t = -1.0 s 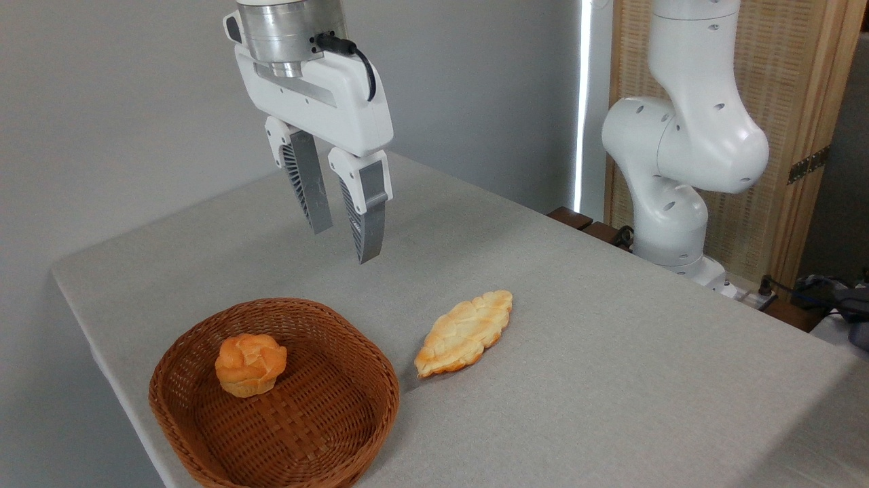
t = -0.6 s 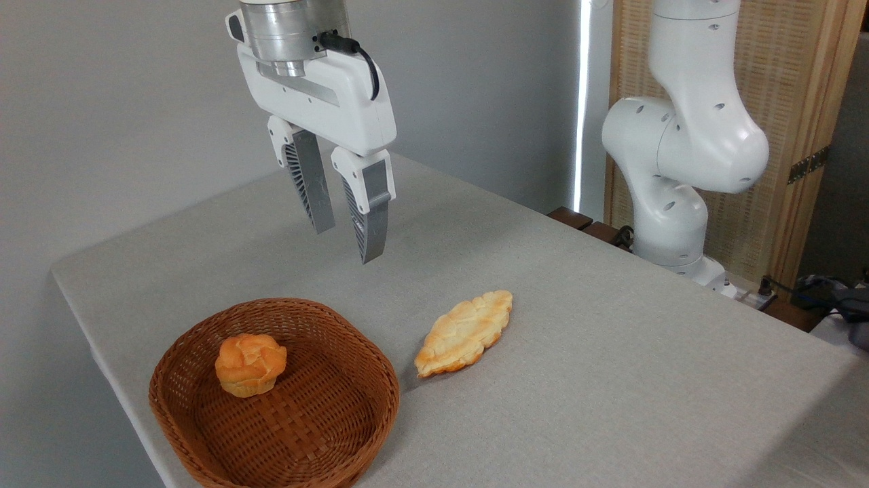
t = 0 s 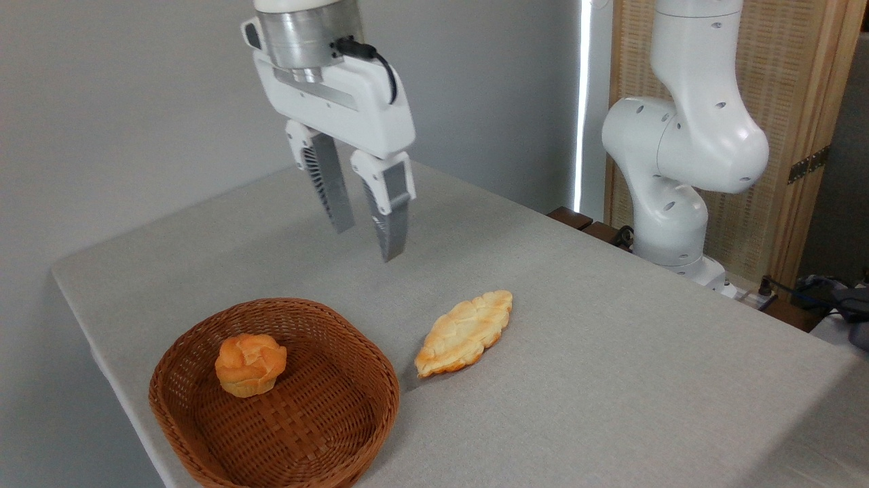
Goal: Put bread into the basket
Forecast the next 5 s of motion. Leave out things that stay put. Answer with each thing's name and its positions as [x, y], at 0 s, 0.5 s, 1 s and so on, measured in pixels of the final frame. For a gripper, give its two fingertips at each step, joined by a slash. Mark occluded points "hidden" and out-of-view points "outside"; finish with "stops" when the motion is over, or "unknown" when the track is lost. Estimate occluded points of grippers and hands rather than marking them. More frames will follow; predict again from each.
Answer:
long pale braided bread: [464, 333] [464, 333] [464, 333] [464, 333] [464, 333] [464, 333] [464, 333] [462, 333] [457, 328] [442, 305] [413, 293]
white gripper with grey fingers: [345, 229]/[391, 258] [413, 252]/[466, 279] [441, 285]/[490, 314] [446, 295]/[493, 325] [448, 303]/[493, 333] [447, 310]/[492, 339] [447, 314]/[489, 346] [448, 315]/[485, 343] [448, 312]/[476, 331] [433, 288]/[461, 307] [406, 274]/[433, 293]

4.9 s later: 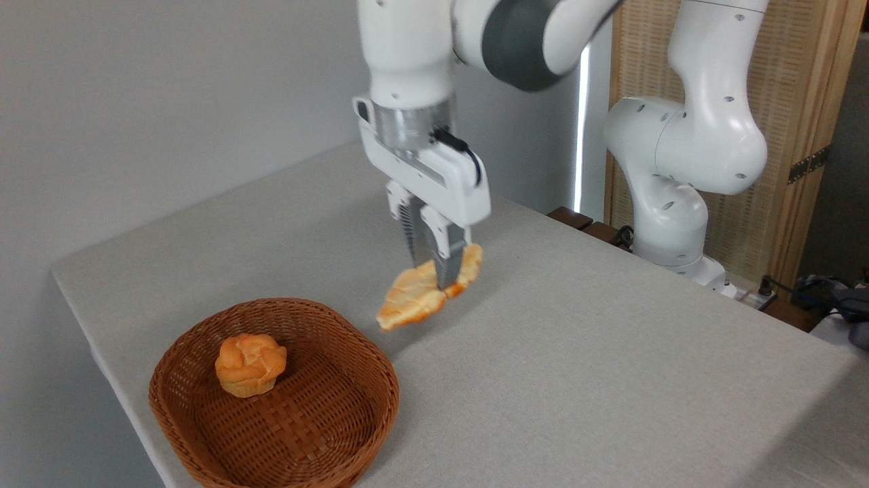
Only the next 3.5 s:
long pale braided bread: [429, 287] [350, 317] [270, 347] [280, 361] [295, 412] stops
white gripper with grey fingers: [421, 268]/[448, 287] [345, 297]/[371, 318] [269, 325]/[293, 348] [276, 338]/[303, 362] [272, 328]/[310, 369] [273, 306]/[312, 348] [290, 255]/[338, 290] [304, 214]/[358, 243]

